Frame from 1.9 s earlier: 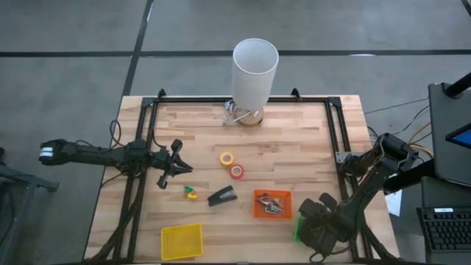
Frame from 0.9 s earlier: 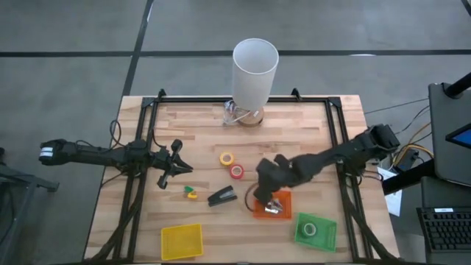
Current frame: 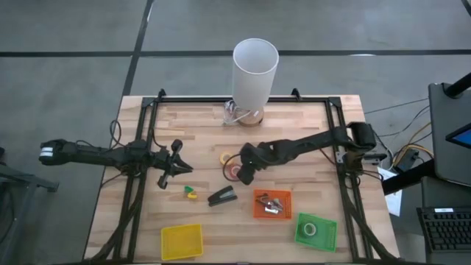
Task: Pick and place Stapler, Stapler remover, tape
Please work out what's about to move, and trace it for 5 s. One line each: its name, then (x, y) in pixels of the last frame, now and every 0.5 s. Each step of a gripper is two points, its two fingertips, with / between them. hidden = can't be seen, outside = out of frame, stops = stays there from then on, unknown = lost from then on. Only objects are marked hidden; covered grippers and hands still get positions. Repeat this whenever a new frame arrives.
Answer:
red tape roll: (236, 172) (236, 172) (236, 172) (241, 172) (264, 188) (295, 210) (321, 225) (328, 227) (326, 229) (322, 230) (321, 230)
robot's right gripper: (242, 169)/(246, 163) (237, 171)/(241, 165) (238, 169)/(239, 167) (243, 167)/(244, 166) (261, 179)/(262, 178) (299, 207)/(300, 206) (330, 223)/(330, 222) (332, 223)/(333, 222) (330, 225)/(331, 224) (325, 228)/(326, 226) (324, 229)/(329, 224)

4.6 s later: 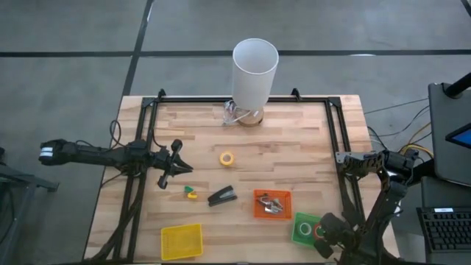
robot's right gripper: (324, 228)/(326, 225) (323, 229)/(329, 223) (318, 223)/(322, 218) (302, 215)/(306, 210) (284, 193)/(288, 189) (264, 177)/(268, 173) (260, 172)/(266, 165) (248, 169)/(254, 161) (235, 161)/(240, 154) (230, 155)/(236, 149) (228, 159)/(234, 152)

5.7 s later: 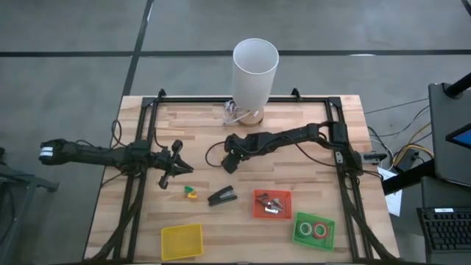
yellow tape roll: (227, 159) hidden hidden hidden (241, 170) hidden hidden hidden hidden hidden hidden
robot's right gripper: (229, 158)/(234, 153) (230, 155)/(233, 152) (234, 155)/(234, 155) (241, 161)/(242, 160) (253, 162)/(253, 162) (243, 165)/(245, 162) (241, 165)/(245, 158) (239, 166)/(243, 161) (240, 169)/(244, 164) (242, 167)/(242, 166) (253, 173)/(254, 171)

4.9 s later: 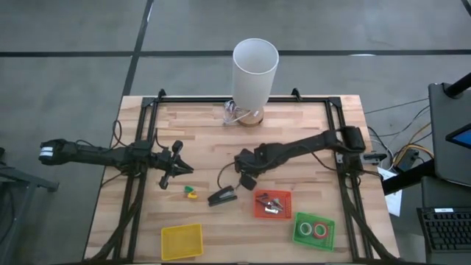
yellow tape roll: hidden (270, 198) (304, 217) (320, 231) (321, 231) (319, 229) (319, 227) stops
robot's right gripper: (250, 169)/(251, 168) (279, 186)/(280, 184) (309, 215)/(311, 213) (324, 228)/(325, 226) (325, 227)/(327, 225) (320, 225)/(322, 223) (319, 226)/(322, 222) (320, 223)/(325, 217) (313, 218)/(317, 213) (298, 202)/(299, 198) (281, 190)/(281, 190)

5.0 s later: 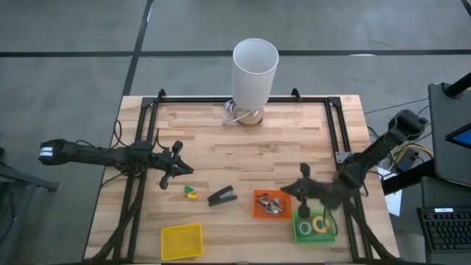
robot's left gripper: (193, 171)/(193, 172) (193, 171)/(193, 172) (193, 171)/(193, 172) (193, 171)/(193, 172) (184, 155)/(183, 157) (194, 158)/(193, 160) (231, 175)/(231, 177) (235, 190)/(236, 196) (233, 199)/(234, 208) (230, 197)/(231, 204) (228, 196)/(229, 201)
robot's right gripper: (281, 190)/(281, 190) (290, 170)/(290, 170) (297, 171)/(297, 171) (298, 157)/(298, 157) stops

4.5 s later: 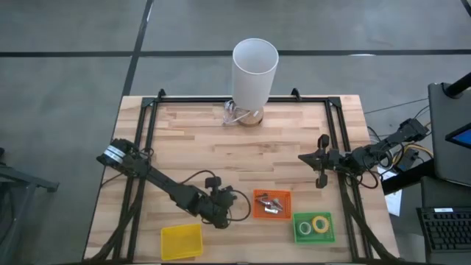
black stapler: (222, 196) (220, 203) (217, 211) (214, 218) (187, 239) stops
robot's left gripper: (230, 197)/(231, 204) (228, 196)/(229, 201) (230, 198)/(230, 200) (220, 220)/(220, 223) (193, 243)/(193, 246) (189, 241)/(189, 244) (190, 238)/(190, 241) (191, 234)/(193, 240) (191, 217)/(193, 223) (192, 187)/(194, 190) (194, 188)/(197, 192)

